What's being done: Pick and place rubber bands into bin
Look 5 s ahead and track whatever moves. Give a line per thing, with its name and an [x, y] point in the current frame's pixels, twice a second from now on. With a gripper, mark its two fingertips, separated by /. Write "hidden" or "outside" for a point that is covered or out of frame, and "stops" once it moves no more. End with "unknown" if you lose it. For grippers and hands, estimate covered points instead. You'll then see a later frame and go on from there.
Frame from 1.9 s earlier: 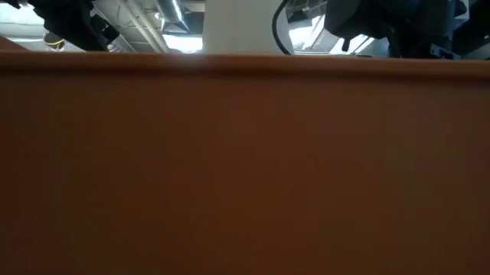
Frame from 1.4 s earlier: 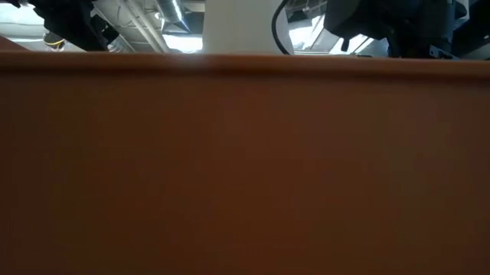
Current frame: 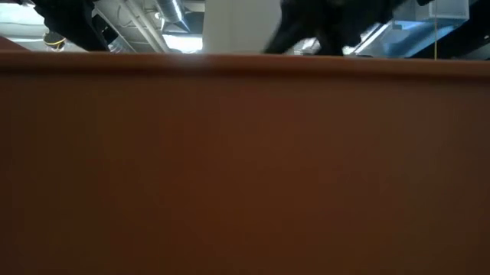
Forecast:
left gripper: [107, 63]/[115, 60] [107, 61]/[114, 58] [106, 59]/[113, 56] [106, 58]/[113, 56] [103, 62]/[110, 60] [103, 62]/[110, 60] [111, 84]/[141, 78] [123, 99]/[164, 91] [135, 107]/[172, 100] [154, 107]/[172, 103] [170, 97]/[178, 95]
right gripper: [259, 69]/[325, 73] [285, 77]/[327, 81] [310, 86]/[329, 90] [354, 88]/[369, 92] outside outside outside [381, 91]/[396, 95] [387, 95]/[402, 99] [386, 95]/[401, 99] [391, 94]/[406, 98]

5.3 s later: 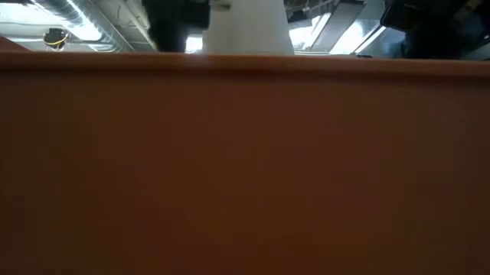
left gripper: [178, 84]/[185, 82] outside outside outside [219, 88]/[231, 88] [213, 105]/[228, 105] [207, 122]/[226, 122] [204, 109]/[233, 103] [217, 62]/[232, 57] [208, 43]/[216, 40] [177, 58]/[186, 53]
right gripper: [398, 92]/[413, 95] [403, 90]/[418, 94] [407, 89]/[422, 93] [411, 89]/[426, 93] [414, 92]/[429, 96] [414, 92]/[430, 96] [415, 93]/[430, 97] [415, 93]/[430, 97] [412, 92]/[427, 96] [382, 90]/[404, 94] [338, 90]/[368, 94]

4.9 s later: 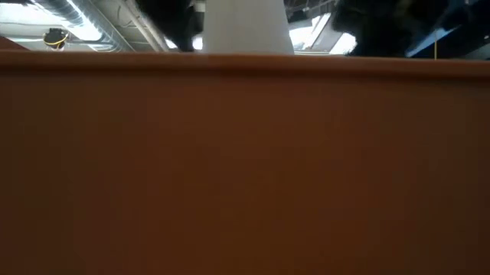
left gripper: [185, 55]/[194, 50] [144, 69]/[154, 64] [102, 82]/[114, 78] [85, 88]/[98, 84] [83, 88]/[95, 84] [75, 84]/[88, 81] [70, 80]/[83, 76] stops
right gripper: [345, 88]/[375, 92] [309, 99]/[338, 101] [274, 110]/[302, 111] [267, 106]/[279, 106] [269, 65]/[279, 65] [278, 95]/[305, 95] [271, 112]/[295, 112] [270, 110]/[279, 110] [252, 63]/[261, 63] [222, 14]/[230, 14] outside

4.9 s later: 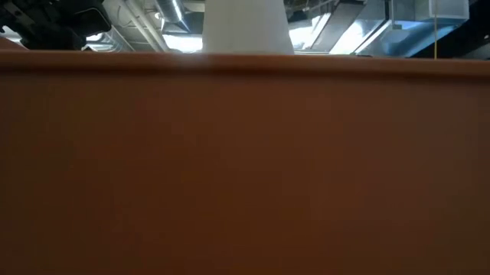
left gripper: [72, 80]/[84, 76] [72, 80]/[84, 76] [72, 80]/[84, 76] [73, 79]/[85, 76] [76, 79]/[89, 75] [98, 82]/[112, 78] [141, 89]/[159, 86] [158, 97]/[172, 94] [174, 105]/[185, 103] [187, 110]/[195, 108] [186, 105]/[193, 103]
right gripper: outside [188, 111]/[230, 107] [168, 95]/[241, 88] outside outside [302, 34]/[316, 29] [363, 68]/[398, 59] [386, 83]/[414, 79] [410, 99]/[431, 99] [428, 111]/[443, 115] [423, 111]/[438, 115]

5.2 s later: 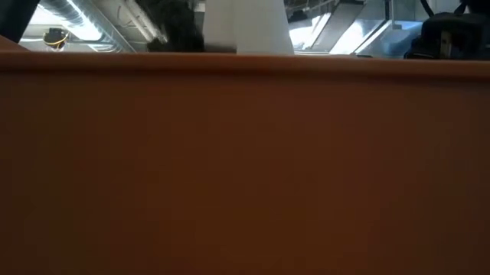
red rubber band: hidden hidden hidden [243, 15] [226, 15] hidden hidden hidden hidden hidden hidden
left gripper: [185, 103]/[193, 102] outside outside outside [167, 34]/[182, 32] [158, 118]/[178, 114] [184, 58]/[201, 54] [206, 15]/[213, 13] [167, 42]/[174, 39] [114, 62]/[122, 59] [110, 63]/[118, 60]
right gripper: [421, 111]/[436, 115] [423, 111]/[438, 115] [424, 111]/[439, 115] [425, 111]/[441, 115] [427, 111]/[442, 115] [429, 111]/[444, 115] [429, 109]/[444, 113] [426, 102]/[443, 106] [418, 100]/[441, 104] [410, 111]/[444, 115] [422, 111]/[443, 114]

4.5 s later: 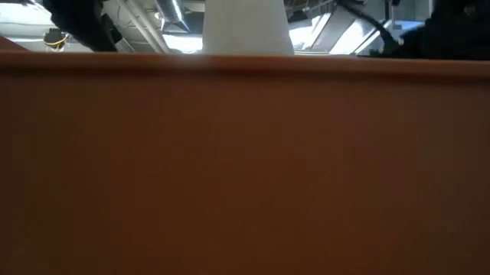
yellow rubber band: hidden hidden hidden hidden hidden [407, 36] [282, 46] hidden hidden hidden hidden
left gripper: [114, 62]/[122, 59] [110, 63]/[118, 60] [107, 63]/[114, 60] [105, 62]/[112, 59] [103, 61]/[111, 58] stops
right gripper: [410, 111]/[444, 115] [422, 111]/[443, 114] [433, 111]/[443, 113] outside outside outside [282, 37]/[292, 41] [299, 72]/[312, 77] [348, 106]/[370, 110] [367, 122]/[398, 127] [368, 71]/[386, 75]

